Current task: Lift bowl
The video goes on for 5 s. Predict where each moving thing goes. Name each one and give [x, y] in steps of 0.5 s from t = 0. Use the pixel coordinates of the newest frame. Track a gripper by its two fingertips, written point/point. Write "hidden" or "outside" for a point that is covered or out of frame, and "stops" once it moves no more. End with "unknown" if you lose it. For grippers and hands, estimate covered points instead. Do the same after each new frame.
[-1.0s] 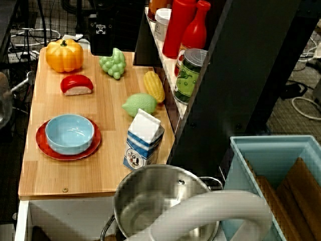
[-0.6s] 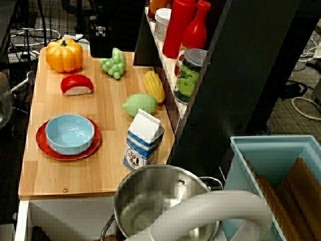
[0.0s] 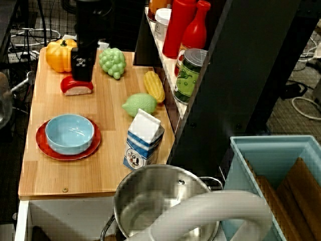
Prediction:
light blue bowl: [70, 134] [70, 134] [70, 134] [70, 134] [70, 134] [70, 134] [70, 134] [73, 133] [76, 132] [79, 124] [82, 116]
black robot gripper: [82, 80]/[84, 64] [70, 99]/[73, 82] [70, 102]/[73, 85] [75, 112]/[77, 95] [74, 117]/[77, 100] [74, 121]/[76, 103] [75, 125]/[77, 107] [76, 123]/[77, 112] [76, 122]/[77, 117] [79, 113]/[79, 108] [81, 104]/[82, 100]

